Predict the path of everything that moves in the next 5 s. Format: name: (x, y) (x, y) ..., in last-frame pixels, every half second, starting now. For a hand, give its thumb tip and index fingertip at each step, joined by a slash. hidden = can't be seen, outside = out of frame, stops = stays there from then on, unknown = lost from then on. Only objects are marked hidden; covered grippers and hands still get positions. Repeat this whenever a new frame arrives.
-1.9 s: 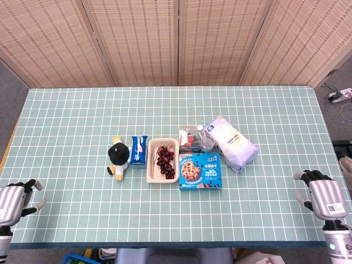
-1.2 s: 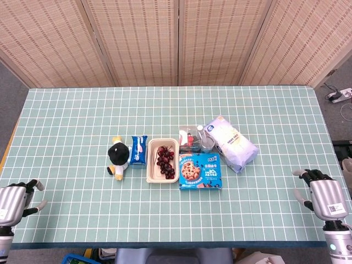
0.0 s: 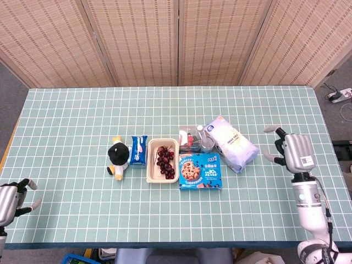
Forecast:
clear test tube with white cap: (203, 138) (203, 138) (203, 138) (203, 138) (203, 138) (203, 139) (205, 140) (207, 140) (208, 138) (206, 144) (207, 152)
right hand: (263, 151)/(265, 131) (230, 142)/(231, 125) (215, 142)/(215, 125) (204, 141)/(204, 125) (199, 141)/(200, 125) (195, 140)/(197, 127) (198, 137)/(201, 130) (200, 135)/(204, 133) (201, 133)/(205, 135) (199, 139)/(205, 141) (198, 147)/(204, 150)

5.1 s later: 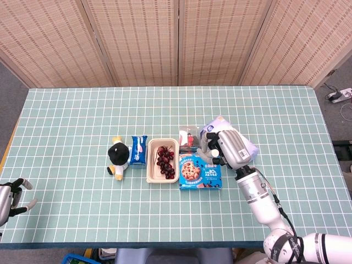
clear test tube with white cap: (207, 154) (200, 161) (201, 162) (198, 163) (202, 162) (198, 166) (202, 162) (203, 163) (206, 159) (204, 153) (213, 141)
right hand: (197, 149)/(204, 151) (193, 157)/(199, 158) (193, 159)/(199, 159) (192, 158)/(198, 159) (195, 158)/(200, 159) (190, 161)/(196, 161) (194, 158)/(200, 159) (196, 158)/(201, 159) (198, 155)/(203, 157) (198, 147)/(205, 150) (208, 134)/(215, 137)

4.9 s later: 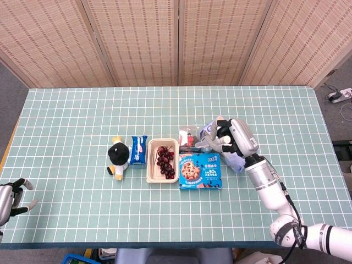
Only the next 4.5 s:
clear test tube with white cap: (212, 142) (218, 136) (218, 135) (216, 136) (215, 138) (213, 141) (212, 144) stops
right hand: (206, 136)/(213, 139) (214, 129)/(220, 131) (214, 129)/(220, 131) (212, 131)/(217, 132) (209, 133)/(215, 134) (206, 138)/(210, 128) (208, 147)/(208, 118) (225, 155)/(226, 122) (254, 169)/(256, 138) (282, 182)/(286, 153)

